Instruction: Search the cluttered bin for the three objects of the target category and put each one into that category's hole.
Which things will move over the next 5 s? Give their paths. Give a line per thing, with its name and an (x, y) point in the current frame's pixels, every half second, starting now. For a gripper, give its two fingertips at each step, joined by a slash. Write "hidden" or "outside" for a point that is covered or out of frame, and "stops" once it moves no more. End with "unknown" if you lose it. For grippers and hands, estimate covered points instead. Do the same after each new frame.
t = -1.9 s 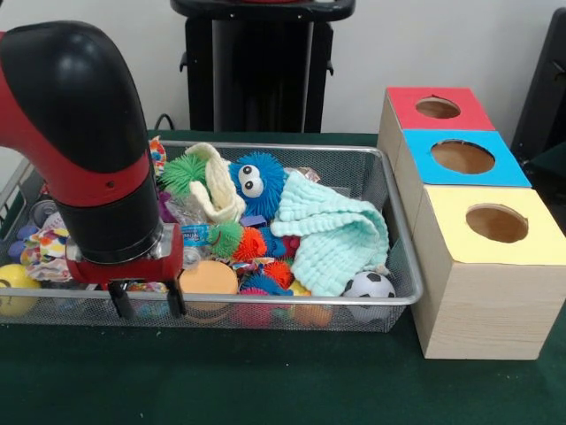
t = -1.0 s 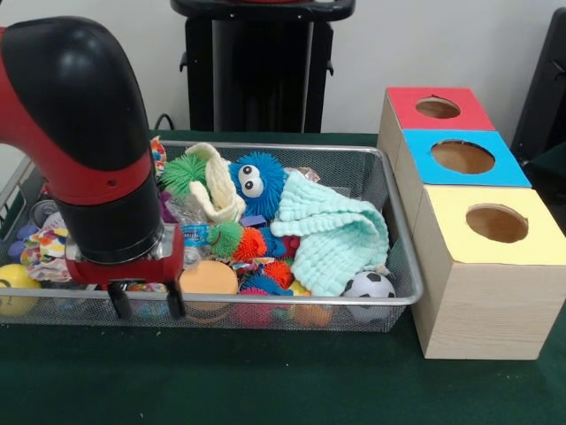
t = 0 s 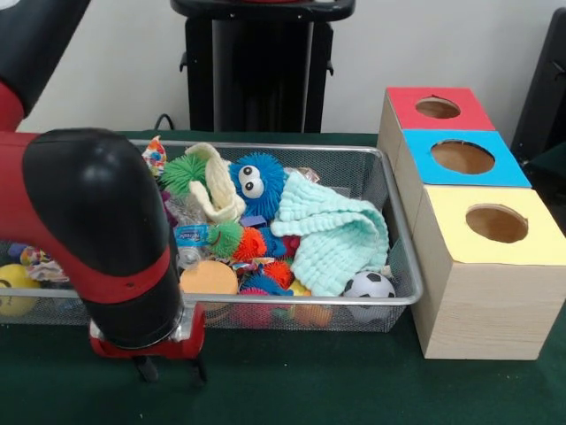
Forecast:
gripper: (189, 382)/(152, 382) (187, 385)/(153, 384) (185, 387)/(152, 385) (184, 388)/(152, 386) (184, 388)/(152, 386) (186, 384)/(154, 382) (191, 370)/(158, 369) (197, 319)/(163, 323) (206, 248)/(166, 257) (231, 162)/(185, 174) (238, 212)/(195, 222)

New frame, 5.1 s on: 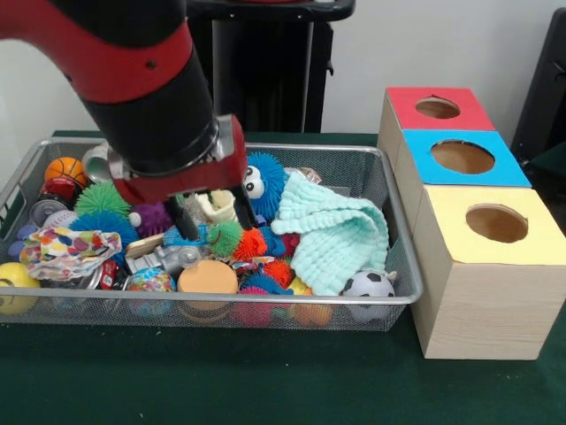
polka-dot cloth: (69, 253) (69, 253) (69, 253) (69, 253) (69, 253) hidden hidden (67, 232) (64, 233) (64, 234) (62, 237)
crushed red cola can: (90, 278) (90, 278) (90, 278) (90, 279) (86, 281) (77, 283) (58, 282) hidden hidden hidden (55, 270)
globe ball: (151, 291) (151, 291) (151, 291) (151, 291) (147, 292) (135, 292) (117, 291) (105, 292) stops
gripper: (237, 225)/(194, 235) (232, 269)/(194, 276) (229, 286)/(195, 292) (226, 294)/(193, 298) (218, 296)/(186, 300) (185, 297)/(153, 302) (143, 291)/(110, 298) (99, 292)/(66, 299) (97, 293)/(65, 300) (107, 295)/(76, 302) (108, 285)/(76, 294)

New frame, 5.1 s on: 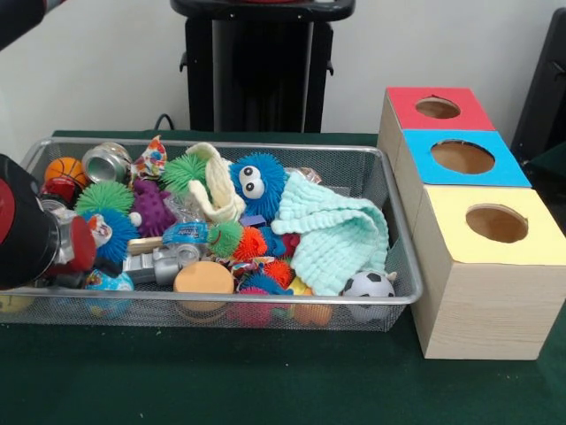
globe ball: (109, 292) (109, 292) (109, 292) (109, 292) (109, 292) (109, 292) (108, 293) (108, 293) (108, 293) (113, 288) (121, 287)
gripper: (106, 278)/(73, 287) (80, 234)/(42, 244) (38, 184)/outside (18, 191)/outside (62, 201)/(22, 213) (113, 237)/(78, 249) (127, 263)/(94, 275) (127, 265)/(93, 277) (127, 264)/(94, 276) (133, 251)/(101, 262) (149, 237)/(119, 248)

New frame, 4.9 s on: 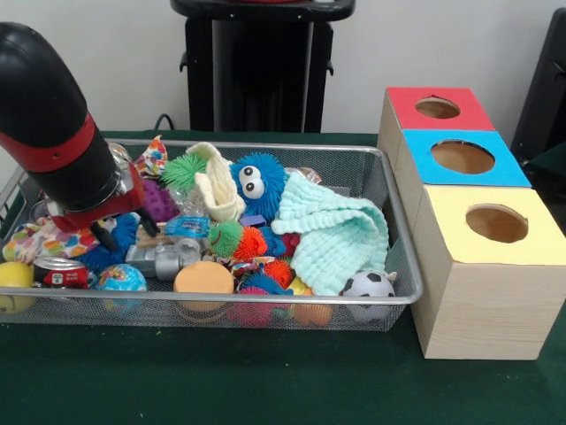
polka-dot cloth: (53, 240) (55, 241) (53, 240) (50, 223) (52, 226) stops
gripper: (145, 238)/(116, 250) (149, 240)/(120, 251) (147, 242)/(118, 253) (137, 205)/(107, 217) (117, 130)/(85, 142) (106, 120)/(73, 131) (109, 137)/(77, 148) (117, 168)/(86, 179) (119, 176)/(90, 186) (110, 175)/(81, 185) (103, 172)/(74, 182)

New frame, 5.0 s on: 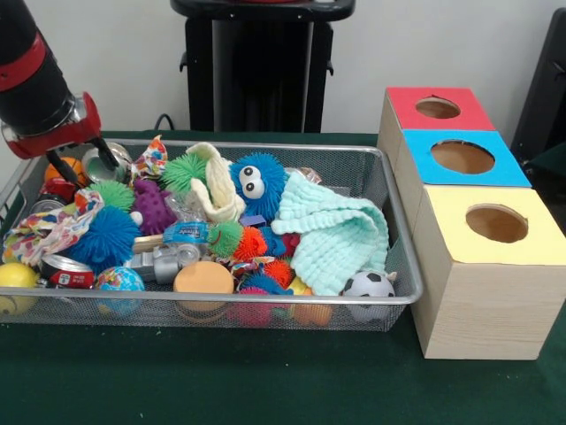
gripper: (104, 172)/(74, 182) (106, 169)/(76, 180) (87, 175)/(52, 183) (44, 215)/(4, 219) (46, 225)/(6, 229) (99, 224)/(63, 229) (132, 226)/(99, 232) (135, 235)/(102, 241) (133, 234)/(100, 240) (133, 234)/(100, 240) (112, 239)/(112, 239)

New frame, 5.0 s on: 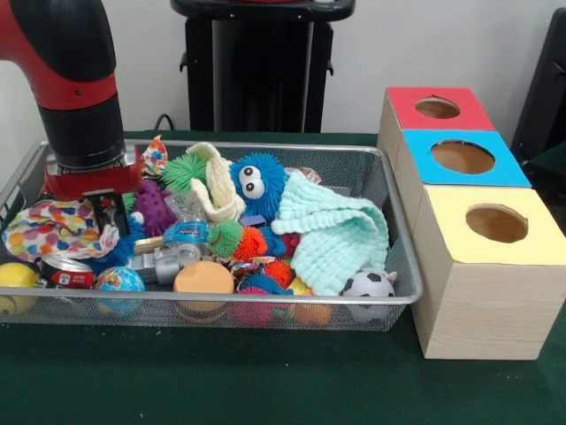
polka-dot cloth: (59, 230) (54, 231) (55, 230) (66, 228) (63, 228) (67, 228) (85, 226) (130, 226) (185, 230) (236, 233) (285, 227)
globe ball: (119, 290) (119, 290) (119, 290) (119, 290) (119, 290) (119, 290) (119, 290) (121, 291) (128, 291) (136, 292) (136, 292)
gripper: (112, 239)/(112, 239) (128, 236)/(95, 242) (128, 234)/(94, 239) (130, 234)/(104, 238) (116, 235)/(116, 235) (115, 235)/(115, 235) (132, 226)/(132, 226) (178, 223)/(178, 223) (227, 223)/(227, 223) (278, 218)/(278, 218) (330, 215)/(330, 215)

